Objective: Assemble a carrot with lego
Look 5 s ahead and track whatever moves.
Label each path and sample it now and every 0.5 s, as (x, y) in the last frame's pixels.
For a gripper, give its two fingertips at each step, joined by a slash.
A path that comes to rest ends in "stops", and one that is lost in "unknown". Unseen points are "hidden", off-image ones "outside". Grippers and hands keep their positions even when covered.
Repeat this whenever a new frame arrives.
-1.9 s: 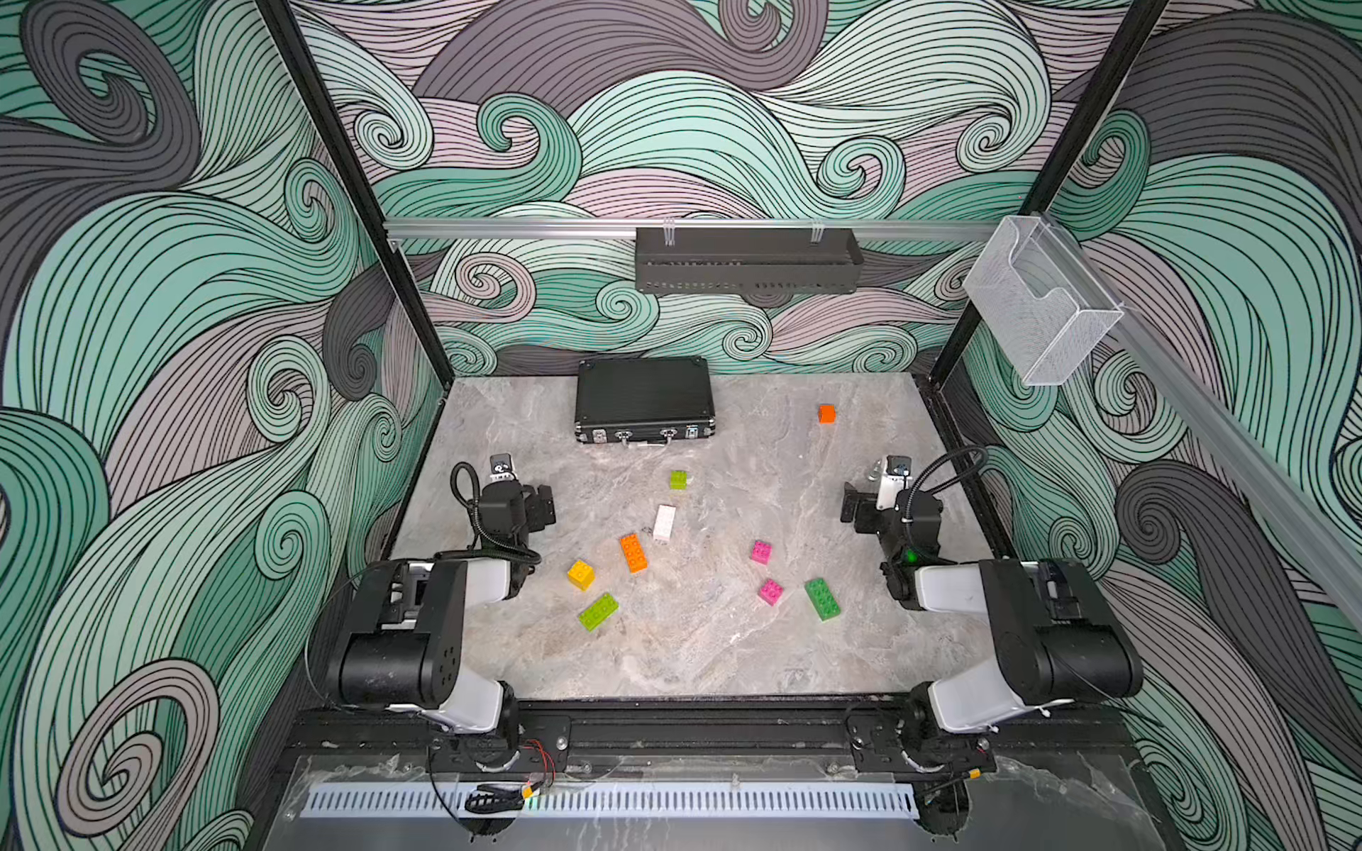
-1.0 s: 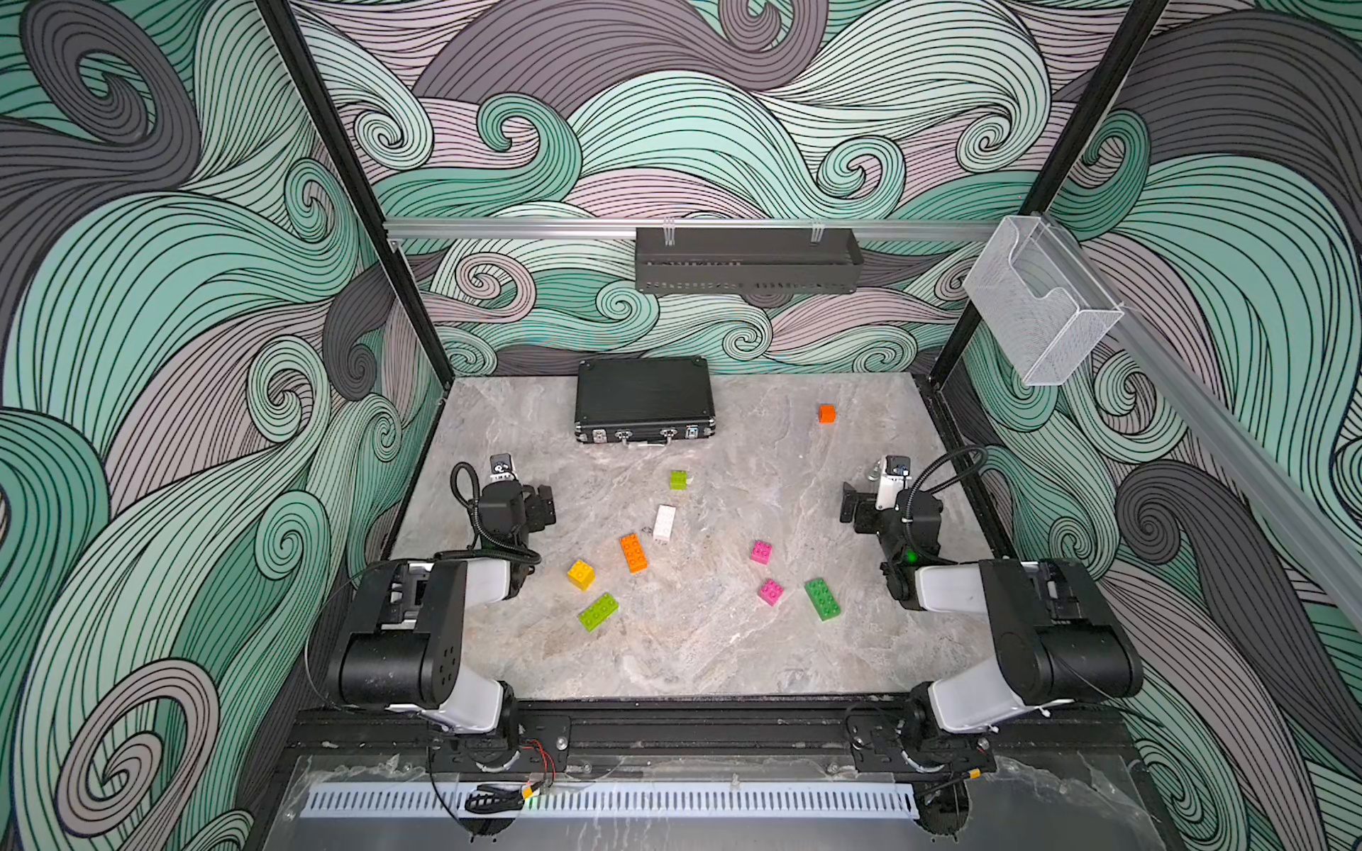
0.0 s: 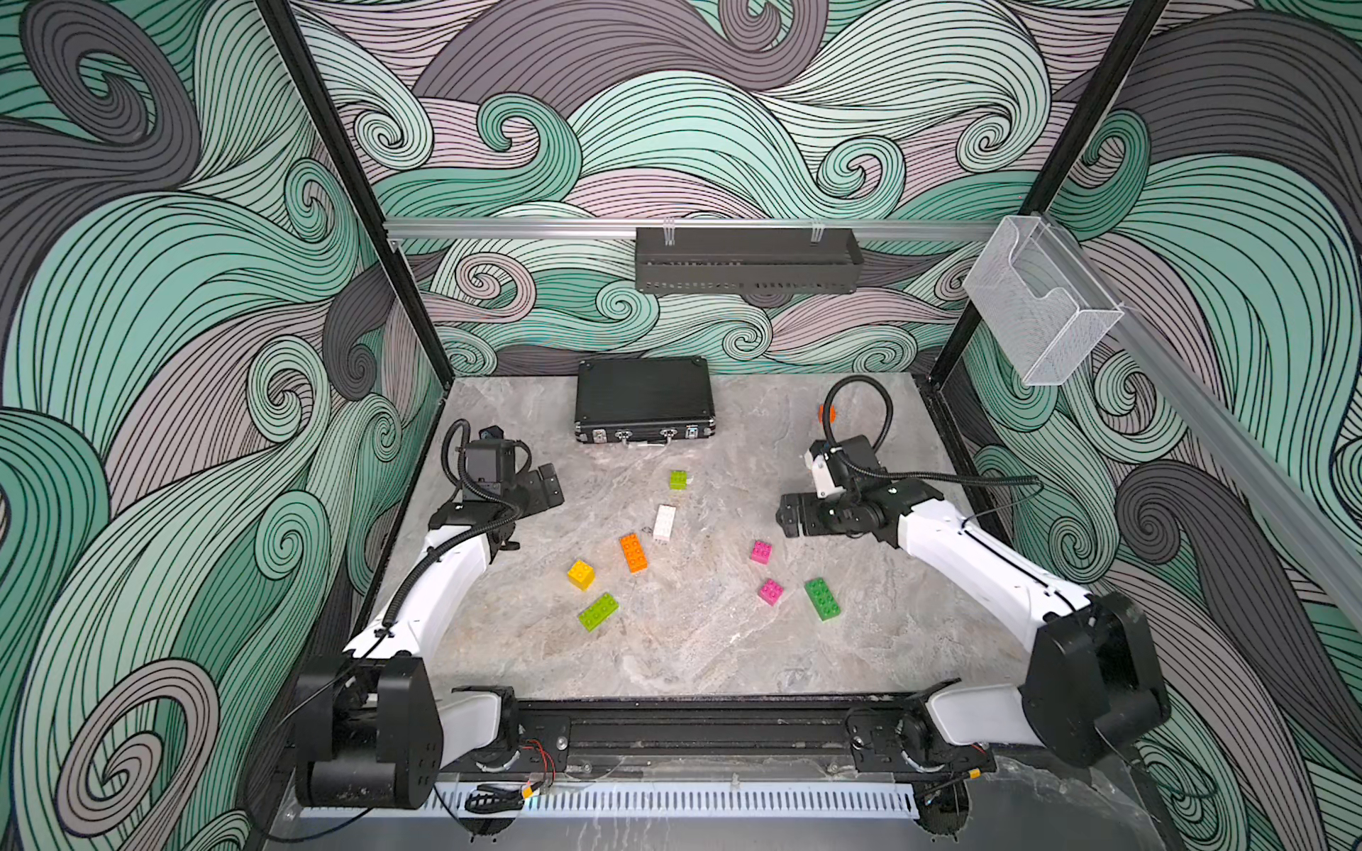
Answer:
long lime green brick: (598, 611) (598, 611) (598, 611) (598, 611) (598, 611) (608, 607) (664, 594) (676, 596) (677, 596) (676, 598) (675, 610)
robot's left gripper: (504, 496)/(555, 480) (512, 519)/(562, 501) (533, 564)/(571, 544) (553, 586)/(573, 575) (565, 621)/(595, 606) (589, 612)/(621, 597) (652, 580)/(685, 573) (650, 570)/(683, 566) (643, 576)/(673, 576) (647, 574)/(676, 577) (633, 596)/(657, 600)
robot's right gripper: (778, 518)/(828, 516) (759, 575)/(809, 566) (748, 584)/(798, 573) (751, 577)/(803, 567) (752, 571)/(804, 560) (763, 561)/(817, 552) (768, 562)/(822, 555) (770, 566)/(824, 562) stops

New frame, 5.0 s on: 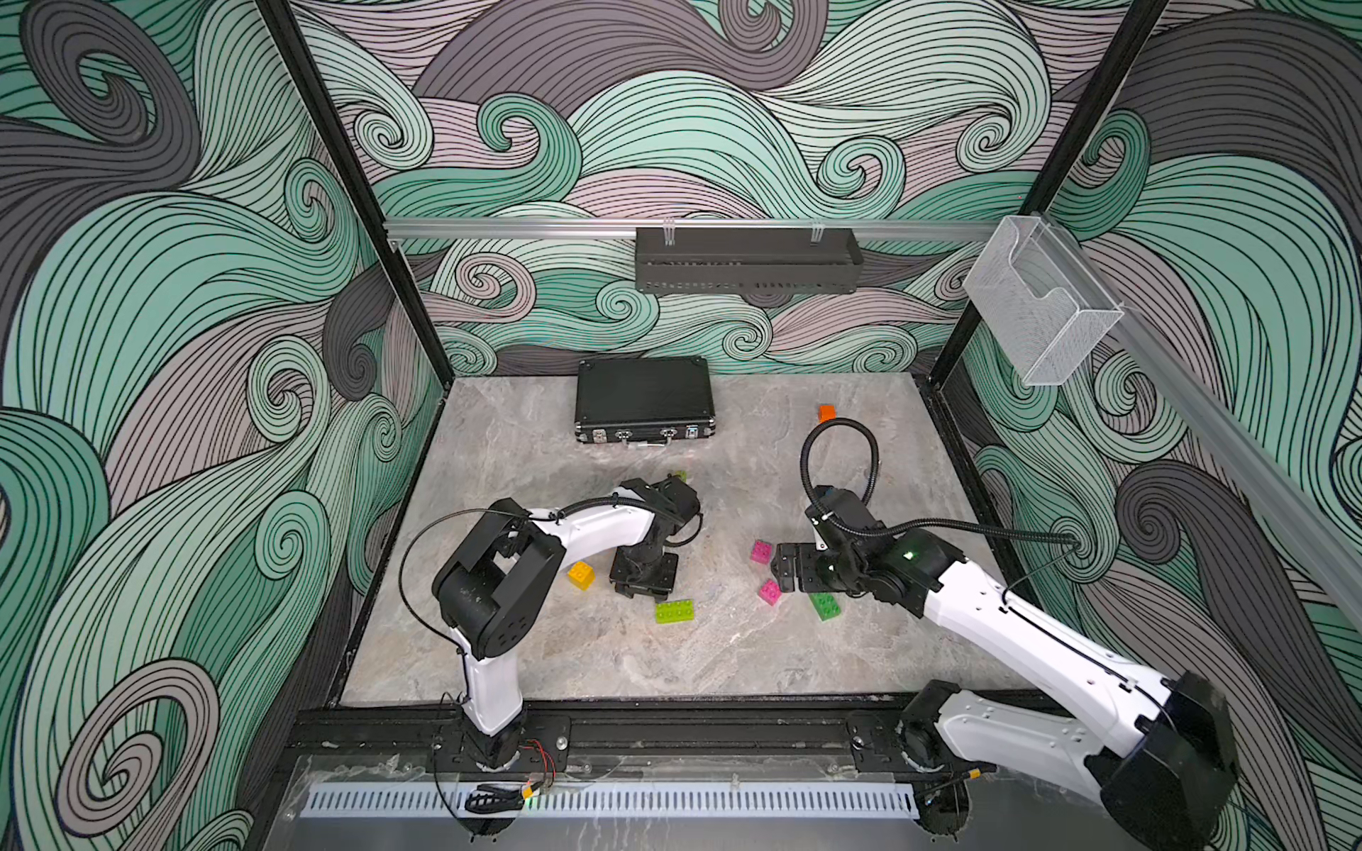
small pink brick: (770, 591) (770, 591) (770, 591) (770, 592) (766, 593) (732, 585) hidden hidden (694, 606) (694, 608) (713, 602)
robot's left gripper: (633, 597)/(657, 601) (624, 558)/(662, 558) (591, 569)/(629, 563) (587, 578)/(625, 571) (583, 579)/(621, 572) (577, 594)/(615, 584) stops
robot's right gripper: (773, 567)/(828, 567) (762, 578)/(806, 574) (752, 577)/(791, 584) (755, 582)/(787, 597) (760, 585)/(777, 593) (721, 577)/(735, 578) (694, 598)/(709, 595) (688, 600)/(702, 596) (685, 600)/(699, 597) (686, 602)/(701, 599) (696, 596)/(711, 595)

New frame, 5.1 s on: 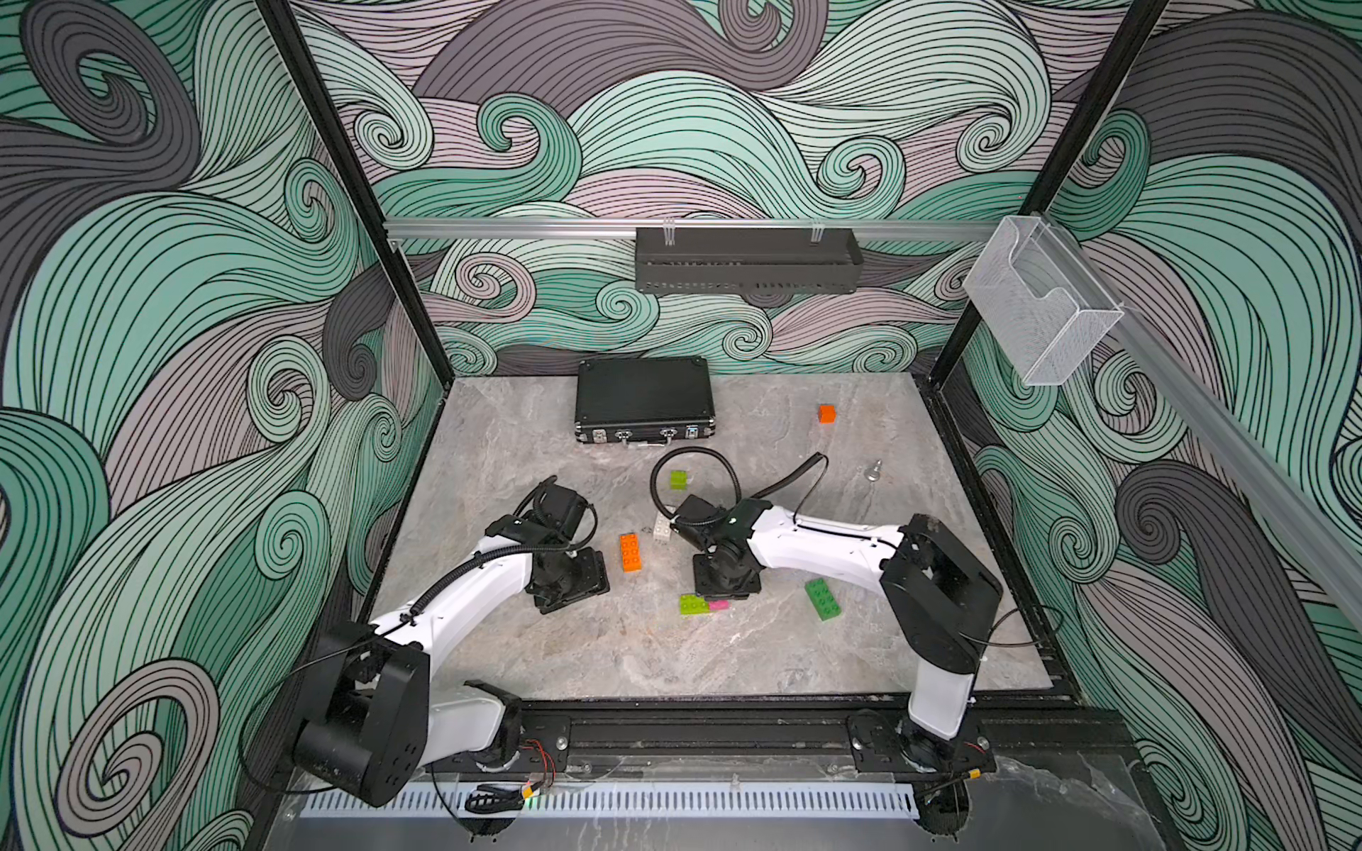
long lime green brick: (698, 604) (730, 601) stops
small pink brick: (717, 600) (751, 598) (762, 598) stops
small pink brick: hidden hidden hidden (755, 553) (735, 553) (717, 553) (717, 553) (717, 553) (714, 553) (706, 566) (719, 588)
robot's left gripper: (571, 601)/(608, 587) (585, 586)/(622, 573) (617, 564)/(654, 554) (631, 561)/(667, 553) (635, 564)/(672, 557) (685, 541)/(719, 540) (699, 550)/(734, 552) (702, 551)/(731, 553) (707, 552)/(723, 553) (699, 567)/(715, 567) (713, 585)/(730, 584)
robot's right gripper: (712, 593)/(727, 593) (750, 591)/(768, 591) (752, 569)/(783, 572) (738, 546)/(766, 551) (700, 546)/(729, 550) (768, 533)/(807, 546) (778, 532)/(820, 548) (784, 531)/(826, 548) (785, 534)/(827, 551) (785, 542)/(825, 560) (783, 550)/(821, 570)

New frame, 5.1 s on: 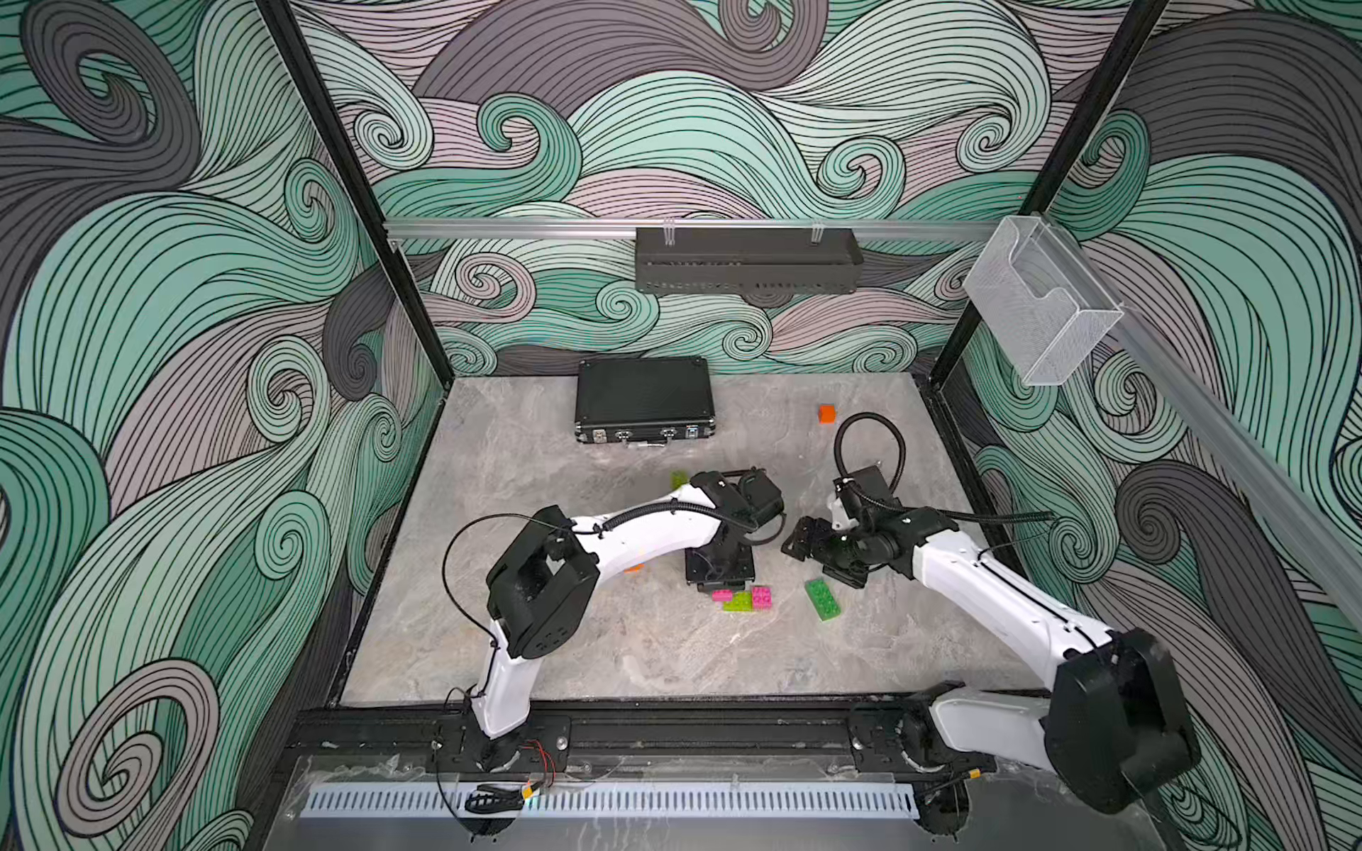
robot's left gripper: (713, 591)/(730, 590) (713, 595)/(729, 595) (716, 595)/(732, 594) (716, 600)/(732, 599) (718, 601)/(734, 600) (717, 600)/(736, 599) (706, 595)/(740, 595) (646, 560)/(684, 552) (599, 565)/(637, 553) (591, 564)/(629, 551) (588, 565)/(626, 552)
robot's right gripper: (783, 548)/(822, 568) (789, 544)/(826, 566) (788, 546)/(826, 568) (788, 545)/(826, 567) (788, 545)/(827, 567) (788, 543)/(829, 566) (793, 547)/(833, 570) (749, 605)/(788, 614) (717, 629)/(745, 632) (716, 600)/(741, 606) (734, 551)/(759, 557)

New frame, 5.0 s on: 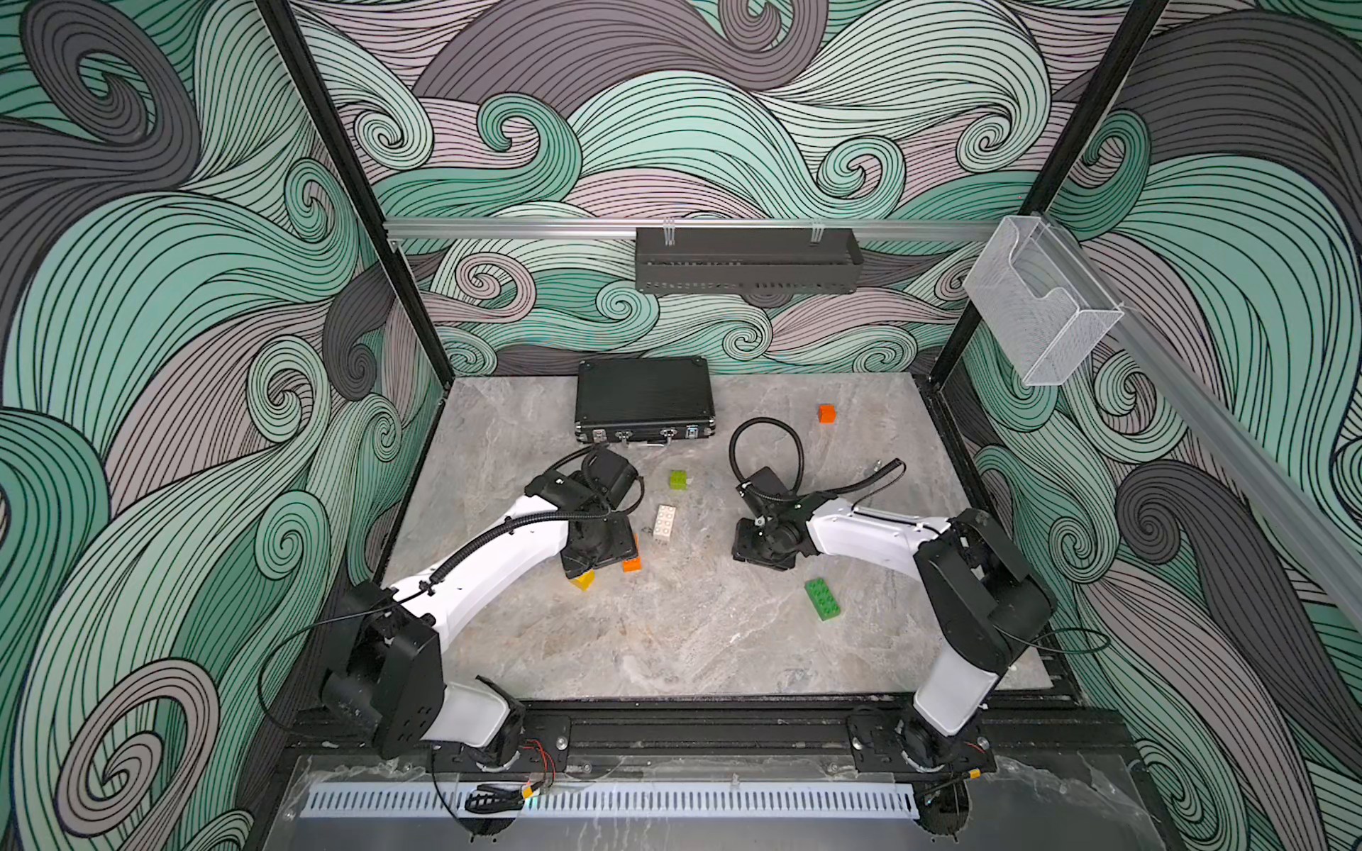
small yellow brick: (581, 574) (581, 574) (581, 574) (581, 574) (581, 574) (607, 574) (675, 572) (706, 571) stops
robot's left gripper: (588, 565)/(626, 552) (571, 563)/(609, 550) (554, 563)/(601, 563) (560, 567)/(598, 574) (566, 573)/(597, 580) (579, 579)/(595, 580) (680, 569)/(696, 569) (699, 575)/(718, 575) (683, 568)/(730, 568) (650, 539)/(702, 535) (623, 545)/(673, 538)
robot's right gripper: (734, 551)/(759, 557) (726, 553)/(759, 556) (726, 557)/(762, 560) (726, 557)/(762, 561) (728, 552)/(765, 557) (737, 553)/(774, 559) (756, 552)/(794, 562) (776, 550)/(815, 563) (785, 562)/(827, 578) (791, 598)/(830, 617) (785, 599)/(822, 614)

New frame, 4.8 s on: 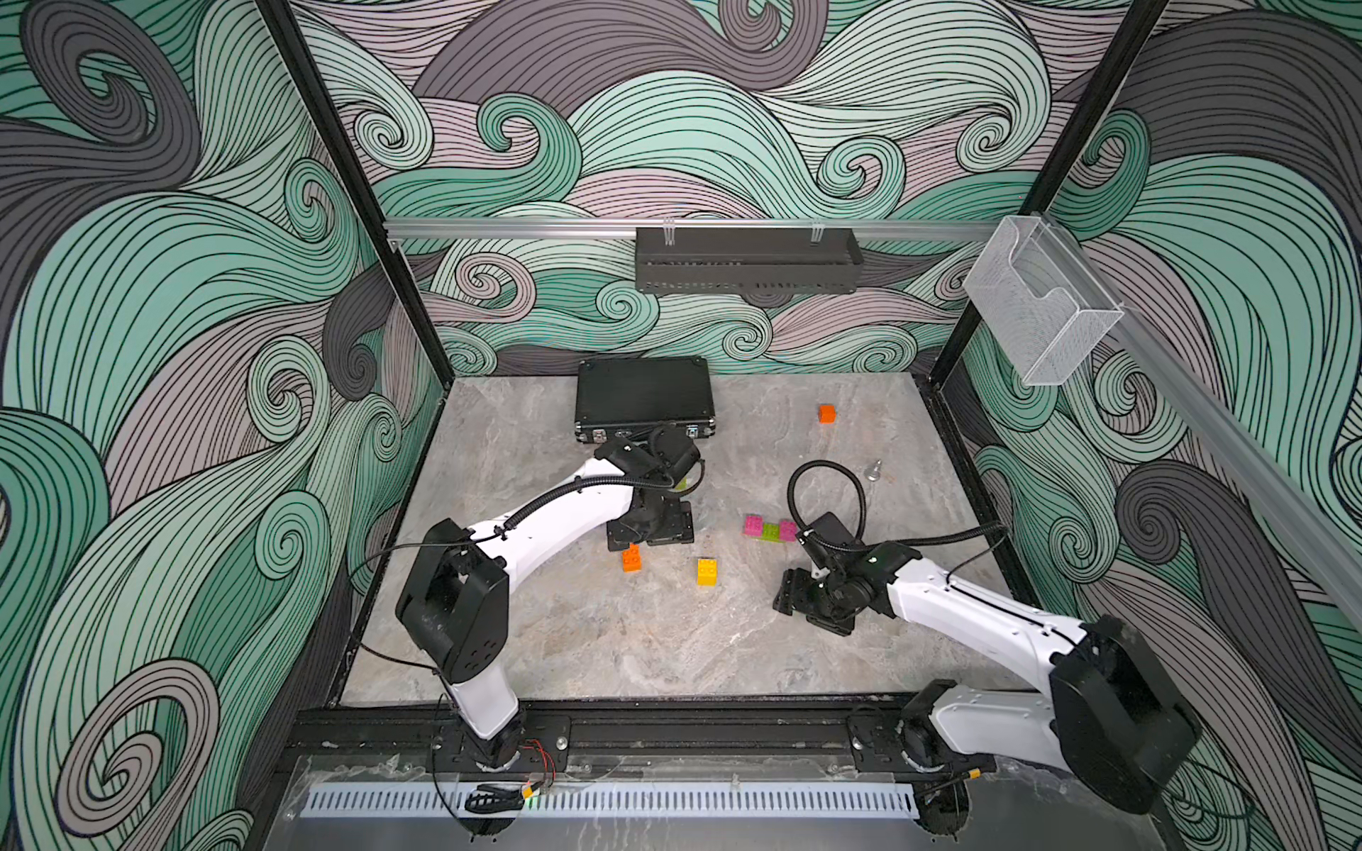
long dark green brick: hidden (830, 594) (830, 594) (830, 594) (829, 594) (814, 589) (757, 568) (716, 560) (712, 563) stops
robot's left gripper: (631, 545)/(681, 539) (616, 545)/(667, 537) (617, 546)/(669, 538) (616, 548)/(668, 539) (612, 552)/(663, 543) (600, 557)/(652, 546) (565, 573)/(615, 554) stops
robot's right gripper: (775, 605)/(812, 620) (796, 590)/(836, 606) (801, 575)/(851, 587) (804, 585)/(853, 595) (806, 585)/(848, 596) (805, 588)/(838, 596) (731, 555)/(765, 558) (693, 557)/(726, 557) stops

